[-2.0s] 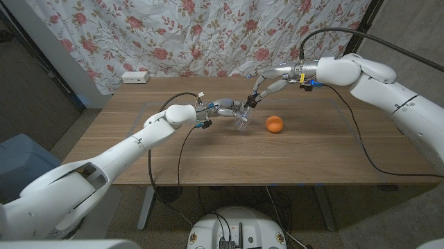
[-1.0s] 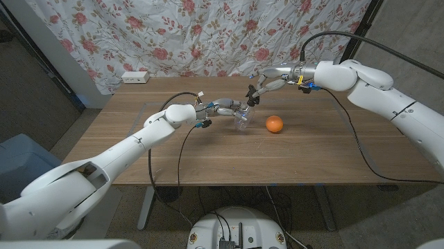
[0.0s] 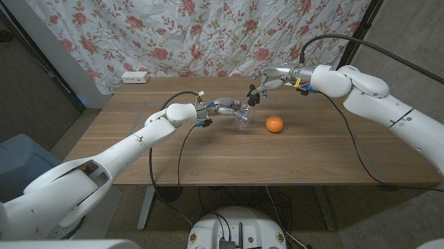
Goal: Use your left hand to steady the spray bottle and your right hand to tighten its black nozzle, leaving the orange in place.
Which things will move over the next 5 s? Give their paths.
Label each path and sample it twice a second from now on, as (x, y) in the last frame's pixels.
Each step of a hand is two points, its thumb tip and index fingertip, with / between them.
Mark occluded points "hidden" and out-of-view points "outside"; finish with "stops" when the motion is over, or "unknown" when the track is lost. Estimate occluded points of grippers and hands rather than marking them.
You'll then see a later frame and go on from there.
right robot hand: (252, 93)/(265, 96) (253, 91)/(266, 94) (257, 85)/(266, 86) (263, 86)/(262, 78) (264, 90)/(255, 75) (263, 92)/(251, 77) (262, 95)/(248, 79) (261, 97)/(246, 82) (259, 98)/(246, 85) (258, 99)/(246, 88) (259, 99)/(249, 89)

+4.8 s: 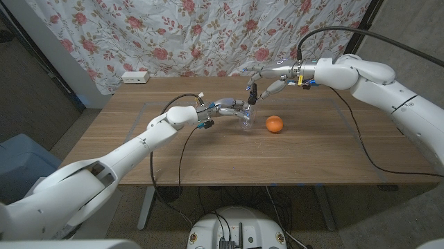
right robot hand: (258, 99)/(248, 89) (259, 98)/(251, 89) (256, 98)/(254, 90) (252, 96)/(257, 90) (250, 95)/(258, 89) (248, 93)/(259, 87) stops

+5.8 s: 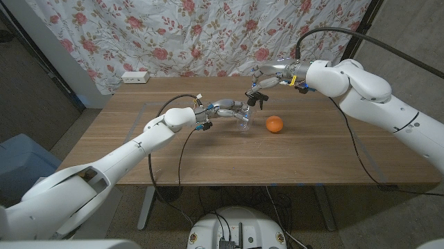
right robot hand: (247, 93)/(253, 86) (248, 97)/(255, 87) (249, 100)/(257, 89) (250, 102)/(257, 91) (249, 101)/(258, 91) (249, 98)/(259, 92) (248, 95)/(259, 92) (248, 95)/(260, 93) (248, 94)/(263, 95) (249, 92)/(264, 95) (250, 88)/(264, 90)

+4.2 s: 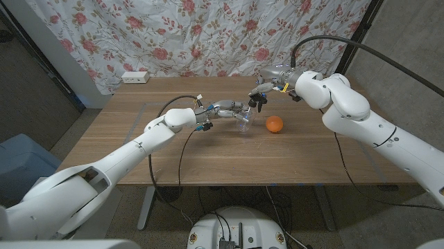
right robot hand: (249, 94)/(264, 96) (249, 90)/(264, 94) (250, 86)/(264, 87) (256, 86)/(262, 80) (260, 89)/(257, 78) (265, 91)/(255, 79) (265, 93)/(253, 82) (266, 95)/(252, 84) (266, 97)/(250, 87) (266, 99)/(249, 90) (266, 100)/(248, 92)

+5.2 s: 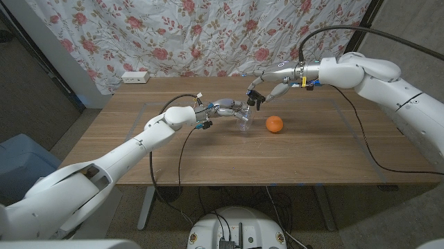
right robot hand: (266, 100)/(248, 93) (265, 99)/(250, 94) (265, 98)/(253, 95) (264, 97)/(255, 95) (263, 97)/(255, 94) (262, 97)/(255, 93) (259, 97)/(256, 92) (254, 96)/(257, 90) (252, 94)/(258, 88) (250, 93)/(260, 89) (249, 91)/(262, 92)

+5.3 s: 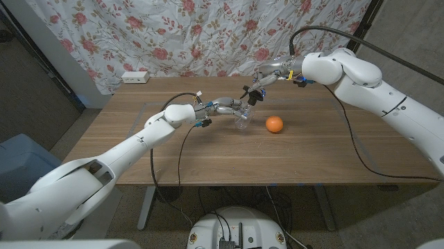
clear spray bottle with black nozzle: (246, 109) (246, 108) (246, 107) (245, 105) (241, 103) (236, 103) (234, 103) (233, 103) (234, 105) (233, 108) (233, 110)
left robot hand: (246, 118)/(248, 107) (246, 118)/(248, 107) (246, 118)/(248, 107) (245, 116)/(247, 105) (242, 115)/(242, 103) (238, 115)/(236, 103) (236, 113)/(232, 102) (236, 114)/(230, 103) (235, 116)/(231, 105) (235, 118)/(230, 108) (234, 119)/(230, 110)
right robot hand: (248, 91)/(263, 93) (248, 90)/(262, 92) (250, 84)/(264, 85) (254, 76)/(264, 77) (255, 71)/(266, 65) (257, 68)/(269, 61) (260, 67)/(272, 61) (263, 67)/(268, 64) (269, 68)/(269, 65) (276, 75)/(272, 67) (280, 81)/(274, 69)

